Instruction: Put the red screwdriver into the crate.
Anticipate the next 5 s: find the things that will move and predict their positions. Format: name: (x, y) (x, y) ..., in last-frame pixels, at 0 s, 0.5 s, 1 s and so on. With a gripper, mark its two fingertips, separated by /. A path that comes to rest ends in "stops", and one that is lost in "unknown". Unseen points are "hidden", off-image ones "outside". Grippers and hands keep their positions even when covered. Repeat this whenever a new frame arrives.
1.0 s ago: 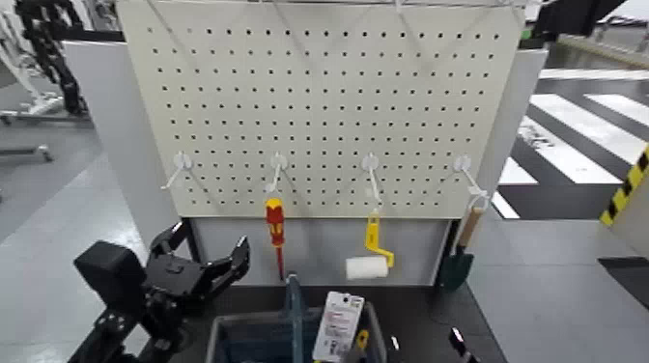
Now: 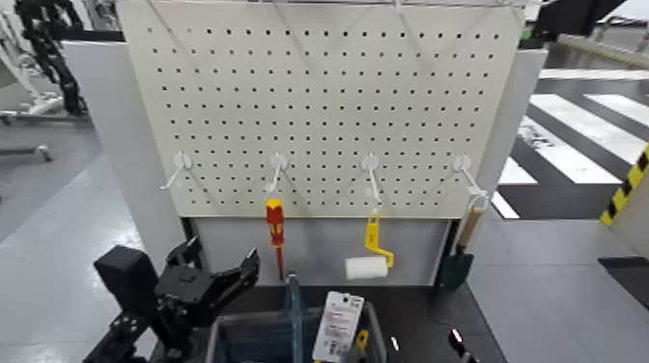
red and yellow screwdriver: (277, 233) (277, 233) (277, 233) (277, 233) (277, 233) (277, 233) (276, 230) (272, 229) (258, 231) (240, 250) (239, 285)
robot's left gripper: (199, 246)/(255, 257) (217, 251)/(267, 263) (237, 244)/(283, 259) (254, 231)/(297, 250) (263, 226)/(299, 243) (280, 229)/(292, 235) (281, 229)/(289, 233) (276, 224)/(285, 227) (260, 227)/(269, 230) (246, 249)/(254, 252) (245, 285)/(252, 286)

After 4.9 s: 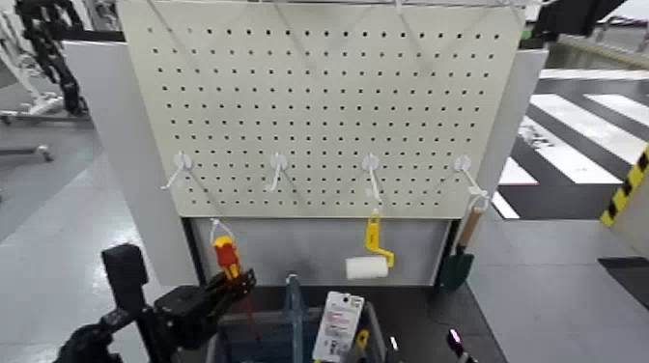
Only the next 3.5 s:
red and yellow screwdriver: (235, 278) (256, 312) (273, 332) (284, 344) hidden hidden hidden hidden
robot's left gripper: (243, 277)/(250, 278) (264, 312)/(270, 314) (281, 341)/(287, 343) (273, 338)/(291, 345) (249, 313)/(277, 334) (231, 288)/(270, 309) (193, 304)/(250, 315) (178, 322)/(241, 331)

